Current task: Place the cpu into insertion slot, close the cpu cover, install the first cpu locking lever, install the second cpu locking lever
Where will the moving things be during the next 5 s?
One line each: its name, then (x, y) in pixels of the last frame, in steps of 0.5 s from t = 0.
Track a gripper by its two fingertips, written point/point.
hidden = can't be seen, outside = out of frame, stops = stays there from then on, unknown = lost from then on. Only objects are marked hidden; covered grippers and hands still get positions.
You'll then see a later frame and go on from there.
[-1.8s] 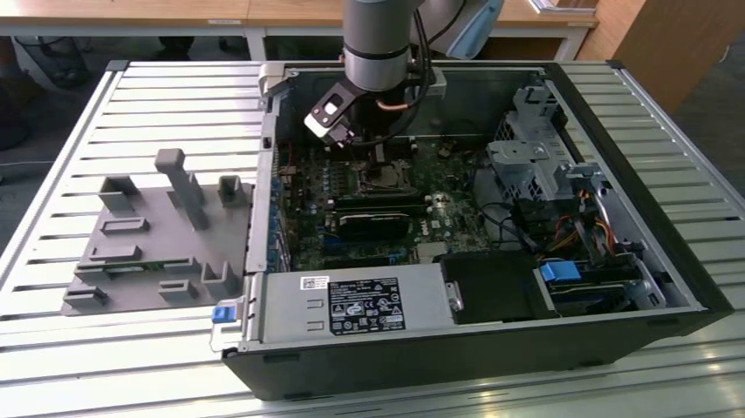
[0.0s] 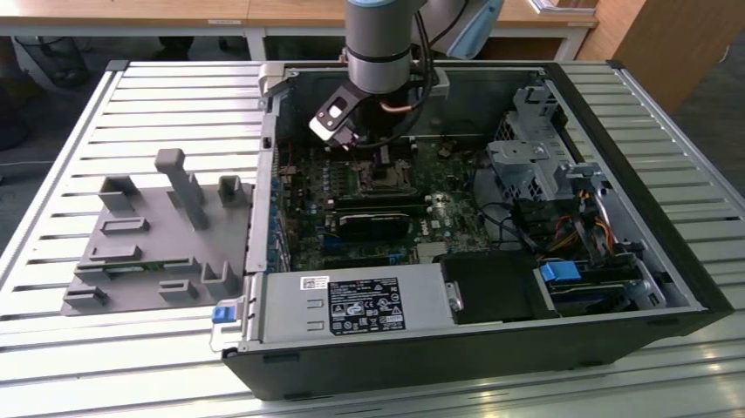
gripper: (379, 183)/(379, 182) (379, 178)/(379, 178) (380, 177)/(379, 177) (381, 177)/(381, 177) (384, 177)/(384, 176) (386, 177)/(386, 176) (386, 176)/(386, 176) (386, 174)/(386, 174) (386, 170)/(386, 170) (387, 165)/(387, 164) (388, 156)/(388, 156)

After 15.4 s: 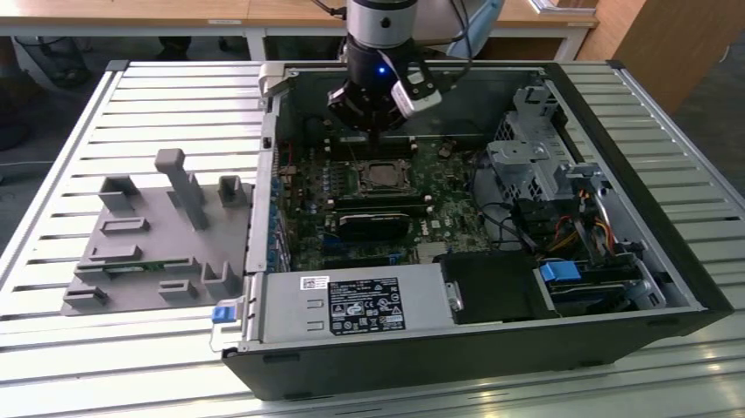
gripper: (371, 155)/(371, 155) (364, 156)/(364, 156) (360, 156)/(359, 156) (354, 156)/(353, 156) (348, 156)/(347, 156) (341, 156)/(341, 156) (338, 154)/(337, 154) (336, 151)/(336, 151) (336, 149)/(336, 149) (340, 149)/(340, 149) (345, 149)/(344, 149)

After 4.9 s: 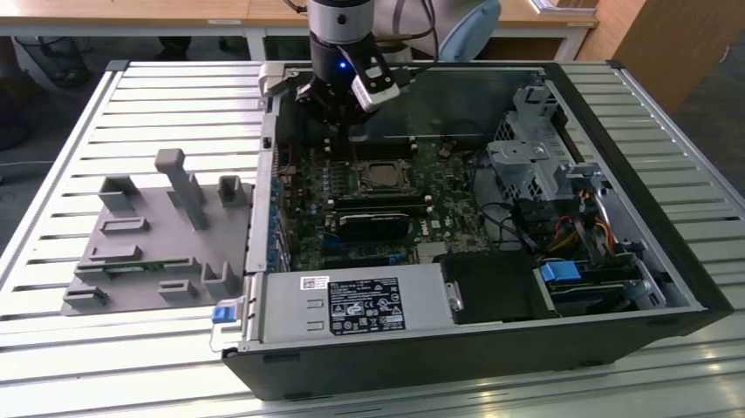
metal CPU locking lever: (353, 151) (353, 150) (354, 150) (355, 149) (356, 149) (357, 149) (362, 150) (368, 151) (373, 152) stops
gripper: (344, 149)/(344, 149) (346, 149)/(346, 149) (347, 149)/(346, 149) (347, 149)/(347, 149) (348, 149)/(348, 149) (352, 150)/(351, 150) (360, 150)/(359, 150) (369, 150)/(368, 150) (369, 149)/(369, 149) (372, 151)/(372, 151) (375, 153)/(375, 153)

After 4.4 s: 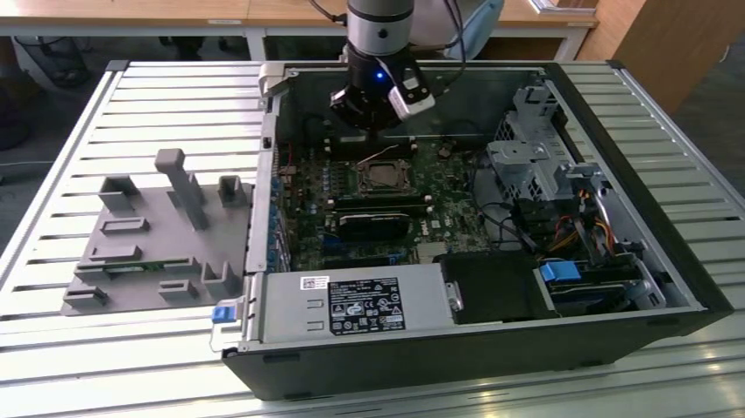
gripper: (371, 151)/(371, 151) (375, 153)/(374, 153) (377, 154)/(376, 154) (378, 154)/(378, 154) (380, 155)/(380, 155) (385, 156)/(384, 156) (387, 157)/(387, 157) (390, 159)/(389, 159) stops

